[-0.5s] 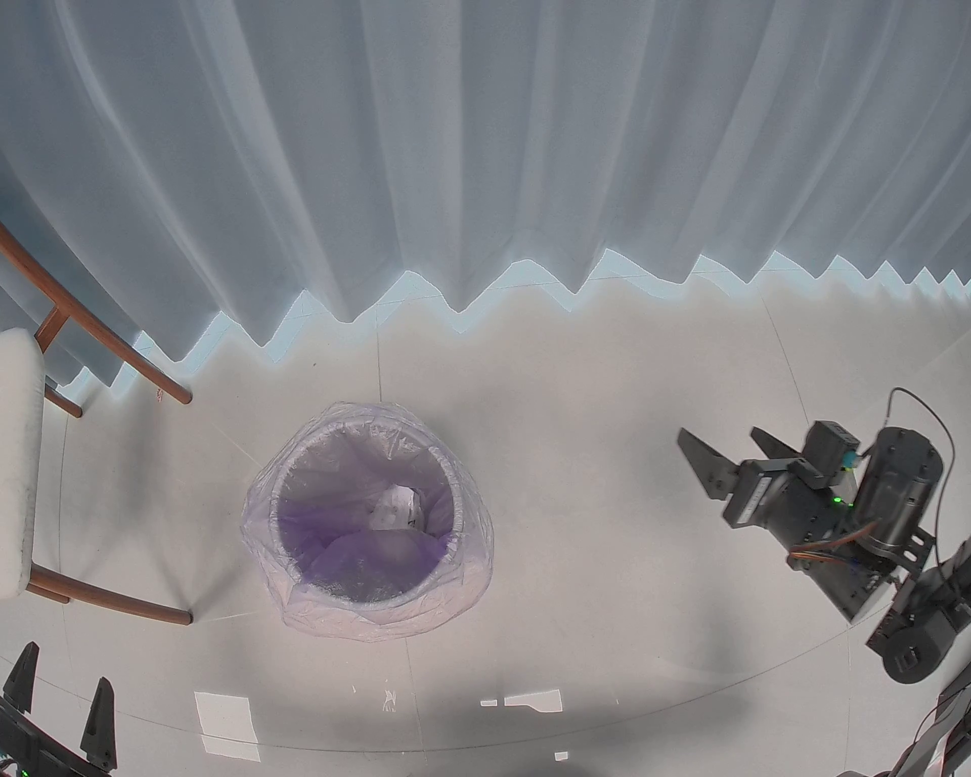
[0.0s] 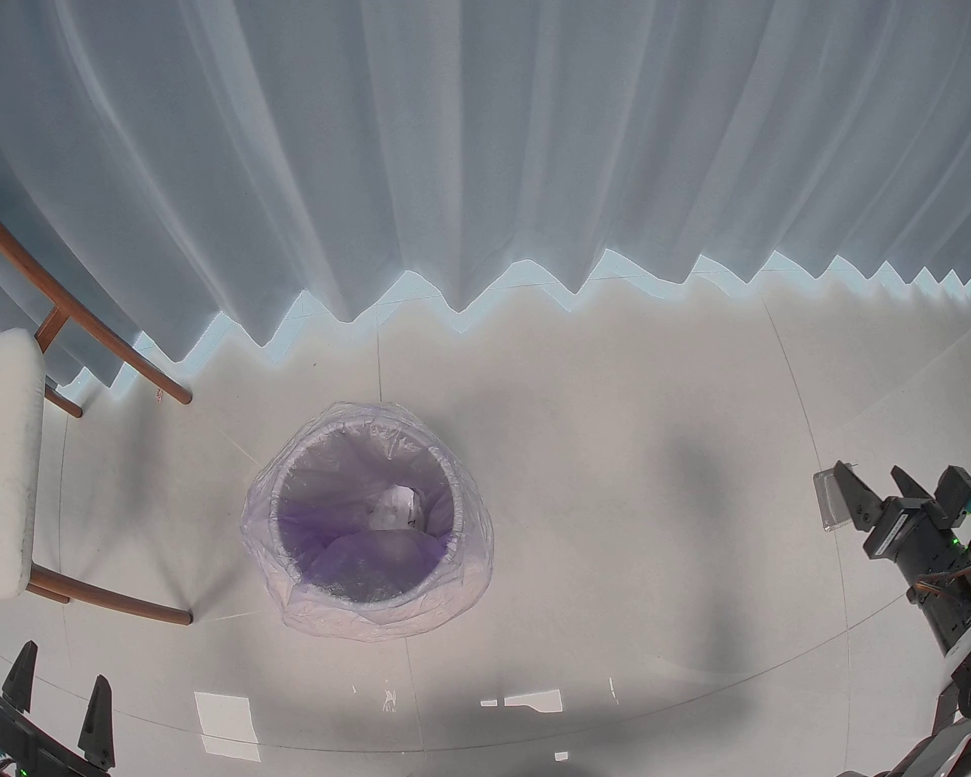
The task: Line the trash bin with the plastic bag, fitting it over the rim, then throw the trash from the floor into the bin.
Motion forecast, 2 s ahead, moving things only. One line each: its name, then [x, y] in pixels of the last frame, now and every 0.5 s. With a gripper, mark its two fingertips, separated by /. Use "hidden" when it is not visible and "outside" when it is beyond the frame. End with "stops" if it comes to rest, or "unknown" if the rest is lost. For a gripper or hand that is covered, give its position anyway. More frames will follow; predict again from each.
robot's right gripper: [841, 469]/[894, 476] [901, 460]/[949, 477] [913, 543]/[962, 543] [917, 634]/[968, 614] [913, 649]/[963, 618]

